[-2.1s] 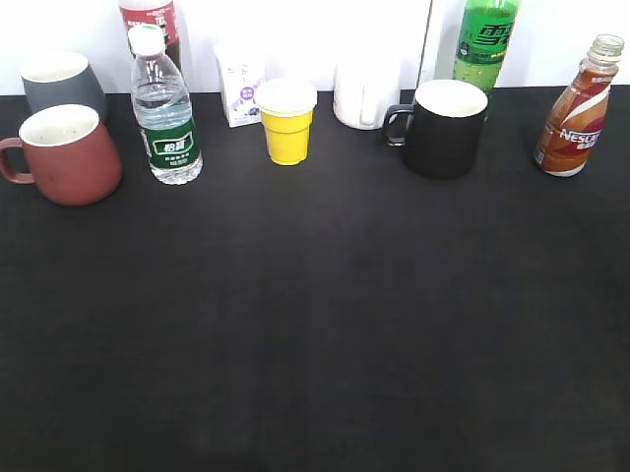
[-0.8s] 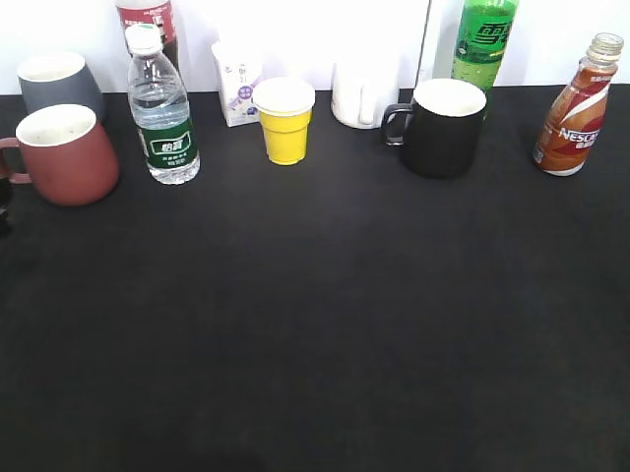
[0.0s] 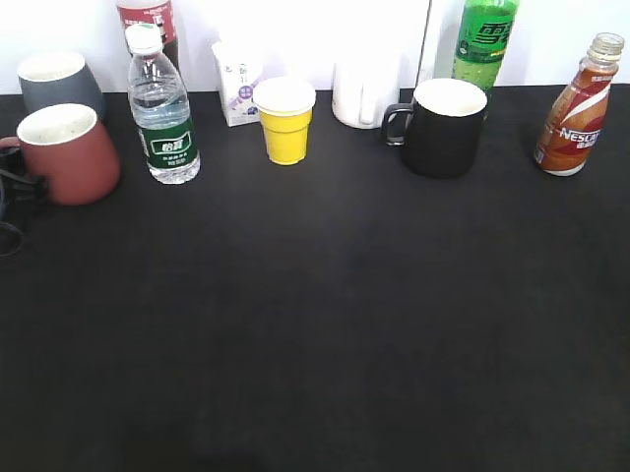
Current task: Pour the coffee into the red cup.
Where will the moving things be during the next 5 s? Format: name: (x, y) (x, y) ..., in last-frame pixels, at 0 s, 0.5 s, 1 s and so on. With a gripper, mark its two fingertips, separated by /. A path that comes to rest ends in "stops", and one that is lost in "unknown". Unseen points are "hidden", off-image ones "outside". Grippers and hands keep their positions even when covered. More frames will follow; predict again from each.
red mug: (67, 155) (59, 177) (104, 214) (202, 236) (225, 241) (225, 237) (225, 237) (225, 237) (231, 243) stops
Nescafe coffee bottle: (578, 111) (578, 111) (578, 111) (578, 111) (581, 111) (588, 110) (594, 109) (593, 64) (447, 41) (366, 55) (331, 83)
robot's left gripper: (21, 154)/(27, 155) (11, 163)/(16, 164) (55, 193)/(61, 195) (187, 199)/(192, 202) (188, 205)/(193, 208) (189, 199)/(194, 202) (189, 199)/(194, 202) (189, 199)/(194, 201) (198, 199)/(202, 202) (201, 187)/(206, 191) (206, 190)/(211, 194)
robot's right gripper: outside outside outside outside outside (556, 136)/(615, 140) (550, 130)/(594, 134) (540, 97)/(585, 94) (395, 87)/(442, 68) (319, 116)/(353, 77) (313, 128)/(339, 79)

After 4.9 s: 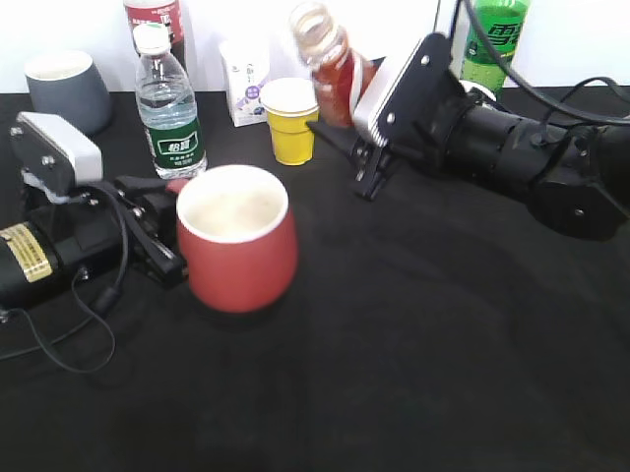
red mug: (234, 238) (238, 247) (239, 250) (236, 243) (236, 245) stops
Nescafe coffee bottle: (340, 75) (304, 110) (300, 121) (301, 117) (304, 117) (304, 117) (303, 118) (303, 119) stops
robot's right gripper: (316, 123)/(344, 75) (288, 145)/(304, 88) (301, 133)/(308, 75) (305, 117)/(310, 59) (309, 114)/(312, 57) stops

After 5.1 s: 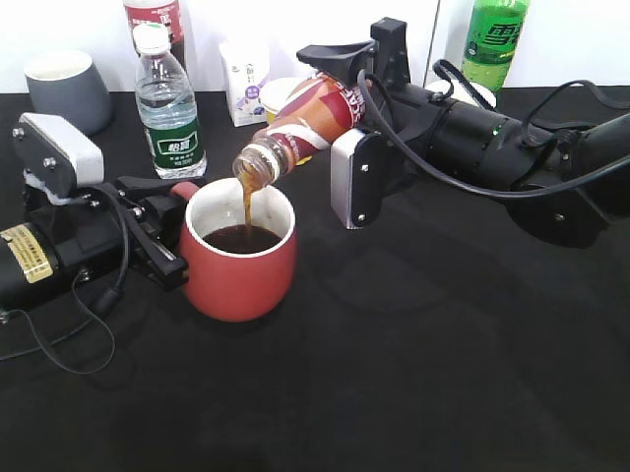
red mug: (236, 250) (236, 250) (236, 251) (236, 250) (235, 246) (200, 225) (84, 173) (71, 153) (78, 148) (83, 146) (83, 146)
Nescafe coffee bottle: (300, 124) (300, 124) (300, 123) (300, 121) (308, 97) (339, 42) (353, 35) (367, 32) (382, 29) (494, 20) (600, 54)
robot's left gripper: (203, 188)/(211, 194) (203, 189)/(211, 195) (203, 189)/(211, 195) (203, 188)/(211, 194) (202, 188)/(210, 194) (173, 169)/(182, 173) (12, 166)/(23, 166) (27, 130)/(37, 129) (11, 162)/(37, 160) outside/(13, 121) (62, 126)/(92, 131)
robot's right gripper: (311, 110)/(309, 55) (311, 110)/(309, 55) (310, 106)/(308, 51) (308, 107)/(307, 52) (293, 118)/(307, 58) (301, 81)/(342, 56) (305, 83)/(347, 59) (313, 76)/(356, 55) (315, 79)/(357, 58) (471, 25)/(518, 17) (551, 105)/(594, 105)

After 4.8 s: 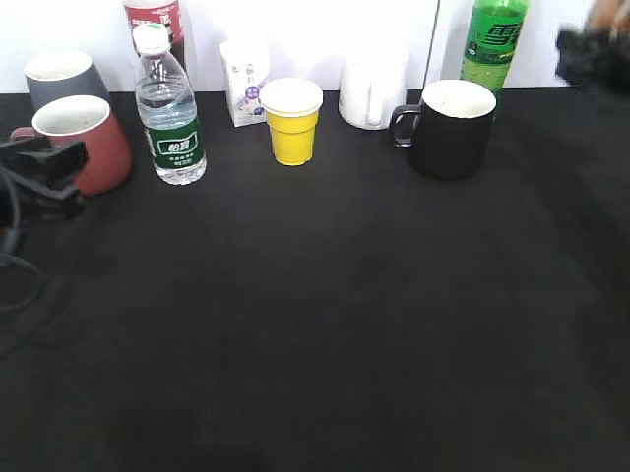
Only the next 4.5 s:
Nescafe coffee bottle: (618, 12) (579, 101) (576, 107) stops
robot's left gripper: (47, 147)/(77, 150) (63, 127)/(93, 132) (70, 134)/(99, 140) (48, 172)/(80, 180) outside outside stops
robot's right gripper: (568, 41)/(614, 40) (537, 130)/(579, 129) (549, 158)/(601, 158) (594, 166)/outside outside outside stops

